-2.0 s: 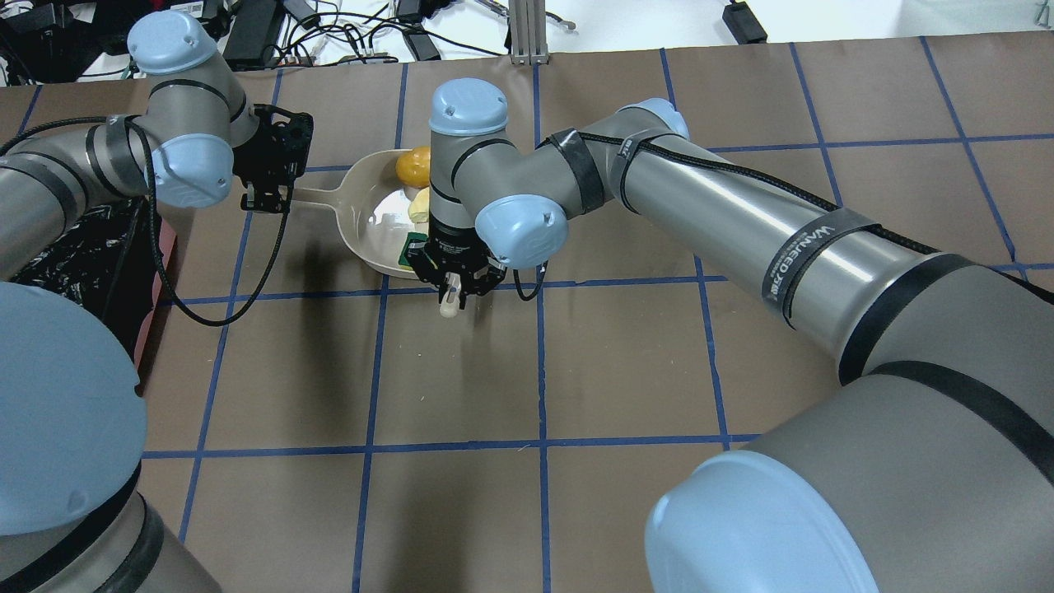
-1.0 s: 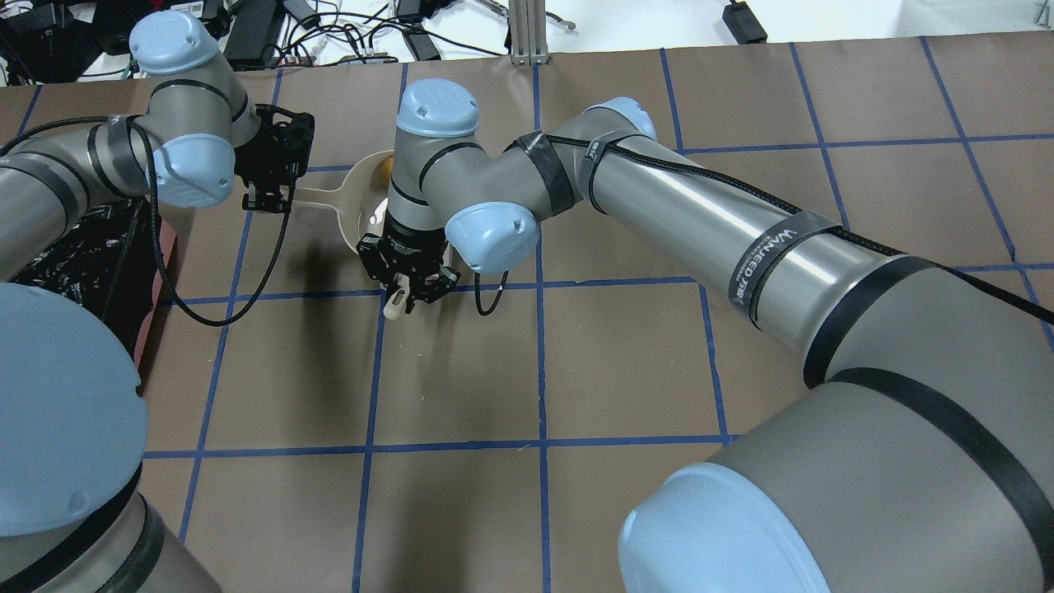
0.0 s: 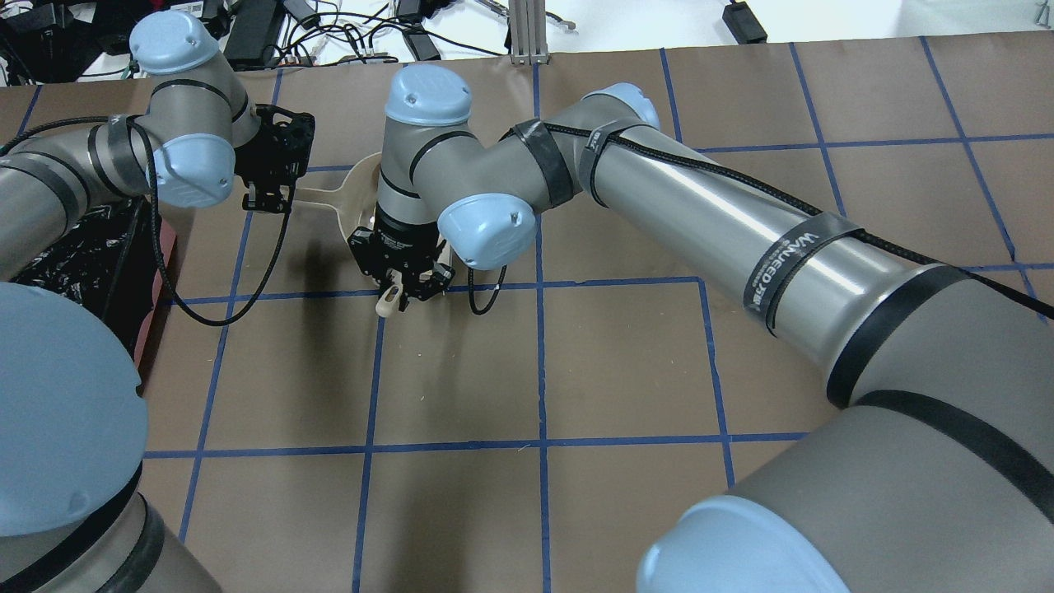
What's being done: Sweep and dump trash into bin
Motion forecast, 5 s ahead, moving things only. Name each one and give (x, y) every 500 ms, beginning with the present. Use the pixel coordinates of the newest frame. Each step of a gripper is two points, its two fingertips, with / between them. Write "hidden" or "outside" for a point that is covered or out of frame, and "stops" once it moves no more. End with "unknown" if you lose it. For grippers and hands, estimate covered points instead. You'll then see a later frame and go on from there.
beige dustpan: (380, 212) (380, 214) (373, 204) (361, 189) (334, 163) (273, 157) (82, 227) (11, 266) (0, 285) hidden hidden
white hand brush with black bristles: (415, 227) (511, 167) (599, 128) (682, 95) (755, 77) (825, 67) (887, 82) (953, 125) (992, 162) (985, 183) (988, 198)
yellow-orange potato: hidden (408, 171) (399, 161) (384, 146) (355, 119) (293, 109) (98, 173) (15, 210) hidden (0, 214) (107, 238)
pale curved bread piece: hidden (405, 211) (398, 200) (386, 186) (359, 163) (292, 159) (84, 229) hidden hidden hidden (89, 309)
green and yellow sponge: hidden (412, 254) (406, 242) (393, 227) (361, 204) (290, 201) (73, 274) hidden hidden hidden (67, 371)
robot's left gripper: (290, 192)/(286, 210) (289, 196)/(286, 214) (279, 199)/(277, 216) (271, 192)/(269, 210) (226, 175)/(224, 194) (112, 188)/(108, 209) outside outside outside outside outside
robot's right gripper: (413, 281)/(431, 288) (494, 239)/(513, 243) (580, 197)/(599, 200) (694, 166)/(714, 169) (778, 151)/(798, 154) (854, 151)/(874, 153) (897, 162)/(917, 164) (967, 205)/(986, 206) (1013, 235)/(1031, 236) (1008, 253)/(1026, 254) (1012, 269)/(1030, 270)

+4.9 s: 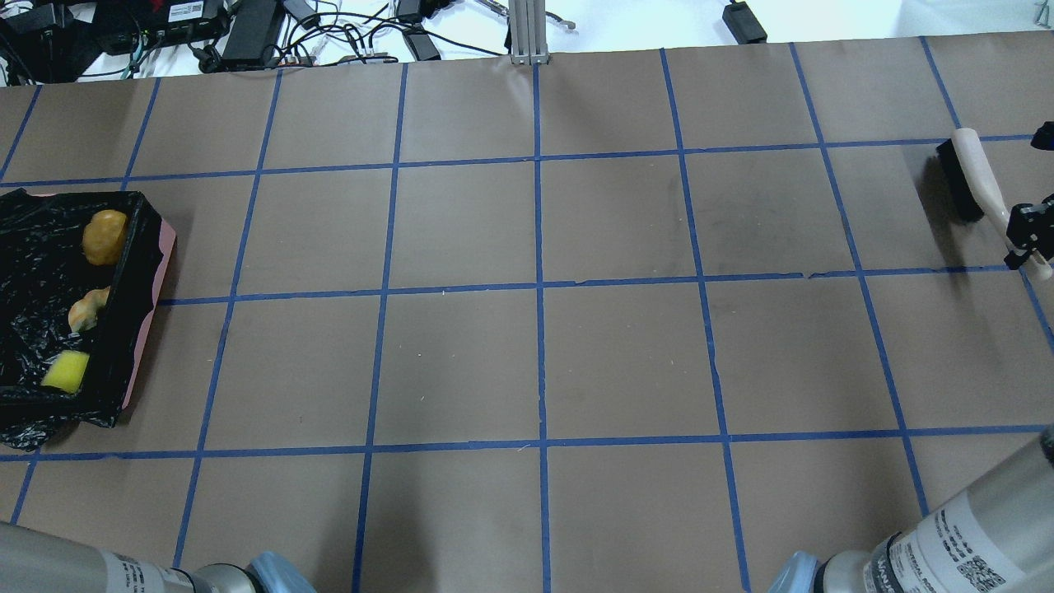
beige dustpan: hidden hidden hidden hidden (47, 211) (180, 188) (320, 186) (357, 196) (379, 202) stops
robot's left gripper: outside outside outside outside outside (105, 160)/(98, 180) (223, 172)/(218, 190) (276, 178)/(272, 195) (285, 180)/(281, 196) stops
robot's right gripper: (1010, 267)/(1027, 268) (1022, 274)/(1039, 275) (1028, 284)/(1046, 285) (1029, 288)/(1046, 289) (1027, 287)/(1049, 288) (1021, 284)/outside (1042, 271)/outside (1049, 219)/outside (922, 156)/(998, 148) (778, 130)/(859, 122) (717, 144)/(797, 138)

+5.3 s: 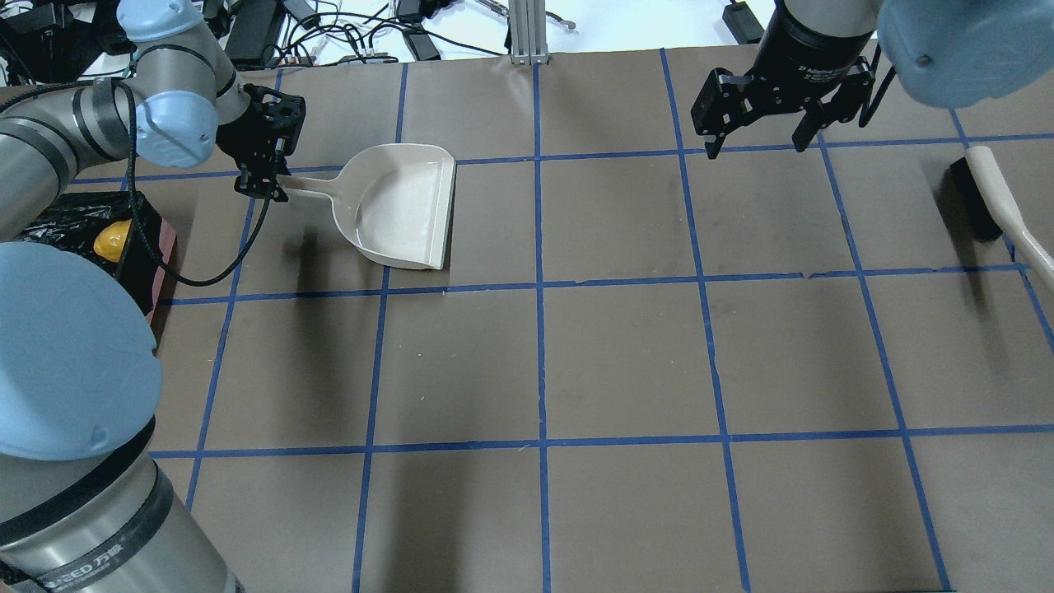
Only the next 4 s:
robot's left gripper: (288, 182)/(283, 198) (289, 170)/(278, 207) (286, 167)/(275, 204) (282, 164)/(271, 202) (256, 158)/(250, 198) (218, 161)/(235, 201) (232, 174)/(289, 193) (278, 191)/(347, 190) (276, 217)/(347, 211)

